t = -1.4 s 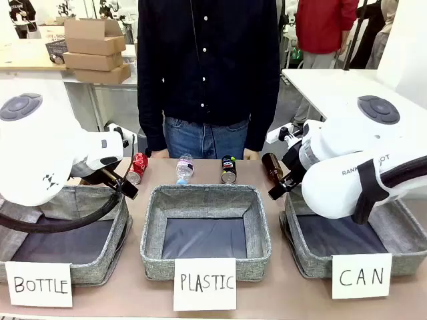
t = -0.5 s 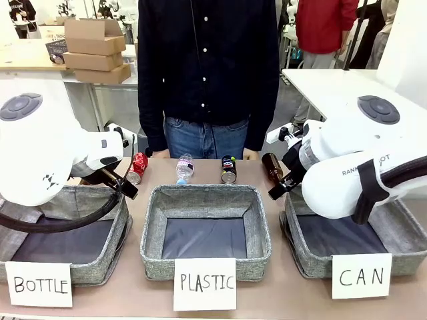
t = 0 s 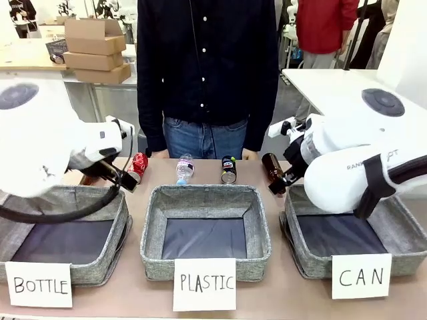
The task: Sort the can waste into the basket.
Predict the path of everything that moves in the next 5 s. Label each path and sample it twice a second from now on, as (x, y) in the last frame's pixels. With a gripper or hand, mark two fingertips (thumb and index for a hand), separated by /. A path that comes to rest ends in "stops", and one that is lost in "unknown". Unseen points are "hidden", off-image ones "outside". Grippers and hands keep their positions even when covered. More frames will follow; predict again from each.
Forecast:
brown glass bottle: (94, 169) (94, 169) (94, 169) (93, 169) (92, 169) (121, 132) hidden hidden hidden (71, 238) (68, 237)
hand on the left: (167, 162)/(161, 169) (166, 162)/(160, 169) (166, 161)/(160, 169) (149, 162)/(139, 168) (121, 164)/(104, 168) (135, 130)/(115, 139) outside outside outside (75, 221)/(55, 245) (115, 185)/(103, 201)
hand on the right: (244, 161)/(250, 168) (243, 160)/(249, 168) (242, 160)/(248, 167) (242, 160)/(248, 167) (242, 159)/(248, 166) (243, 159)/(249, 165) (242, 159)/(248, 166) (241, 159)/(247, 166) (241, 158)/(246, 164) (242, 155)/(246, 159) outside
robot's left gripper: (131, 188)/(108, 175) (115, 161)/(89, 148) (117, 157)/(100, 154) (59, 113)/(70, 144) (52, 96)/(64, 131) (47, 96)/(61, 132) stops
robot's right gripper: (295, 173)/(273, 187) (307, 151)/(280, 165) (309, 142)/(283, 138) (355, 96)/(361, 59) (354, 101)/(360, 64) (359, 101)/(365, 63) (363, 100)/(367, 63) (345, 81)/(322, 74) (304, 119)/(276, 121) (295, 116)/(268, 116) (249, 152)/(226, 148)

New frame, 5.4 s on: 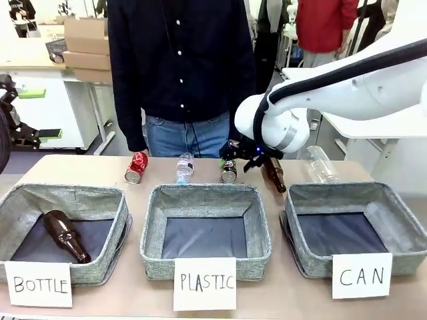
small plastic bottle with pink label: (185, 169) (185, 169) (185, 169) (184, 169) (189, 94) hidden hidden (191, 231) (189, 236) (187, 233) (187, 233)
black Pepsi can: (229, 169) (228, 170) (226, 170) (227, 168) (245, 145) (298, 140) (354, 173) (358, 188) (342, 235) (337, 237) (337, 237)
hand on the left: (147, 157)/(141, 166) (151, 158)/(144, 166) (155, 159)/(148, 167) (185, 152)/(174, 160) (193, 86)/(179, 89) outside outside (191, 215)/(186, 236) (195, 214)/(183, 239) (194, 139)/(187, 145) (163, 160)/(156, 167)
hand on the right: outside outside outside outside outside (245, 159)/(251, 165) (245, 159)/(251, 165) (251, 158)/(255, 163) (258, 158)/(262, 163) (257, 159)/(262, 165) (244, 159)/(249, 165)
robot's right gripper: (244, 169)/(222, 164) (237, 174)/(216, 167) (232, 175)/(216, 171) (230, 175)/(221, 173) (239, 153)/(230, 150) (299, 144)/(291, 142) (369, 184)/(357, 184) (368, 196)/(350, 198) (368, 198)/(345, 201) (373, 190)/(342, 194) (358, 146)/(333, 129)

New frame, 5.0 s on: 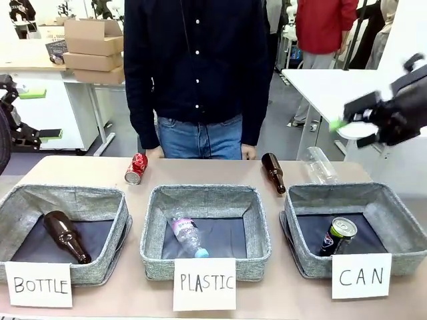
small plastic bottle with pink label: (187, 233) (187, 233) (187, 233) (187, 233) (187, 233) (187, 233) (187, 233) (185, 233) (177, 232) (172, 231) (172, 231)
large clear plastic bottle: (322, 169) (322, 169) (322, 169) (322, 169) (288, 122) (243, 60) hidden (210, 51) (210, 166) (211, 234) (213, 232)
hand on the left: (163, 160)/(156, 167) (161, 160)/(155, 168) (168, 160)/(162, 168) (172, 160)/(166, 168) (170, 160)/(163, 168) (167, 160)/(161, 168) (166, 160)/(160, 168) (164, 160)/(158, 168) (161, 159)/(155, 166) (158, 158)/(152, 165) (155, 158)/(148, 166)
hand on the right: (244, 159)/(249, 165) (244, 159)/(250, 165) (265, 146)/(274, 153) (296, 155)/(314, 159) (273, 124)/(298, 128) (228, 67)/(254, 73) outside (195, 27)/(217, 37) (201, 138)/(214, 155) (212, 195)/(219, 214) (230, 172)/(236, 183)
robot's left gripper: (48, 96)/(61, 131) (48, 96)/(61, 131) (48, 96)/(61, 131) (48, 96)/(61, 131) (100, 113)/(93, 138) (139, 162)/(118, 168) (140, 165)/(118, 170) (145, 172)/(123, 175) (143, 174)/(134, 175) stops
robot's right gripper: (358, 146)/(333, 129) (355, 120)/(342, 90) (356, 124)/(339, 98) stops

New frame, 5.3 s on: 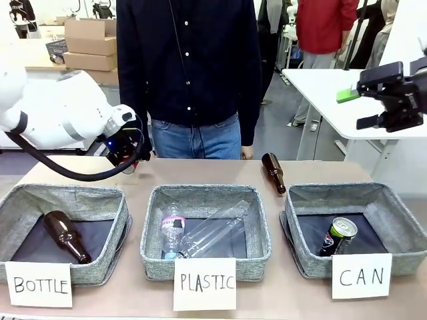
red soda can: (132, 158) (114, 144) (85, 160) (135, 179) (206, 197) (277, 215) (335, 225) (336, 208) (334, 203) (335, 203) (333, 208)
hand on the left: (153, 159)/(146, 166) (152, 161)/(146, 168) (162, 161)/(156, 169) outside outside outside outside outside outside (167, 161)/(160, 169) (166, 161)/(160, 169)
hand on the right: (242, 159)/(246, 164) (242, 158)/(248, 161) (263, 151)/(275, 157) outside outside outside outside outside outside outside outside
robot's left gripper: (138, 168)/(136, 169) (138, 151)/(136, 152) (87, 190)/(88, 190) (107, 179)/(107, 180) (252, 219)/(252, 215) (330, 256)/(331, 251) (338, 252)/(338, 247) (343, 228)/(342, 224) (340, 222)/(339, 218) (336, 222)/(332, 201) (336, 218)/(332, 197)
robot's right gripper: (356, 124)/(339, 98) (356, 124)/(340, 98) (357, 124)/(340, 98) (364, 124)/(346, 99) outside outside outside outside outside stops

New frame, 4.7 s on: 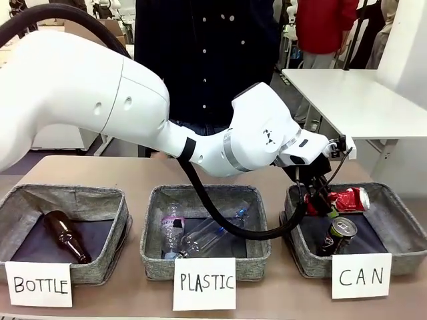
brown glass bottle: (66, 236) (66, 236) (66, 236) (66, 236) (66, 236) (66, 236) (66, 236) (66, 236) (61, 238) (51, 241) (45, 244)
red soda can: (337, 201) (330, 213) (328, 217) stops
brown glass bottle: hidden hidden hidden hidden hidden hidden hidden hidden (89, 216) (86, 236) (85, 235)
hand on the left: (167, 161)/(160, 169) (166, 161)/(159, 169) (166, 161)/(160, 169) (168, 161)/(162, 168) (191, 133)/(186, 142) outside outside outside (105, 214)/(73, 228) (114, 218)/(84, 234) (145, 176)/(132, 186)
hand on the right: outside outside outside outside outside outside (230, 2)/(240, 0) (241, 99)/(247, 100) (247, 156)/(251, 160) (245, 155)/(248, 159) (239, 157)/(244, 160)
robot's left gripper: (336, 217)/(333, 201) (332, 213)/(327, 190) (314, 194)/(307, 176) (258, 159)/(248, 154) (130, 116)/(125, 128) (83, 117)/(86, 135) stops
robot's right gripper: outside outside outside outside outside (411, 170)/(404, 138) (386, 166)/(383, 130) (394, 167)/(390, 132) stops

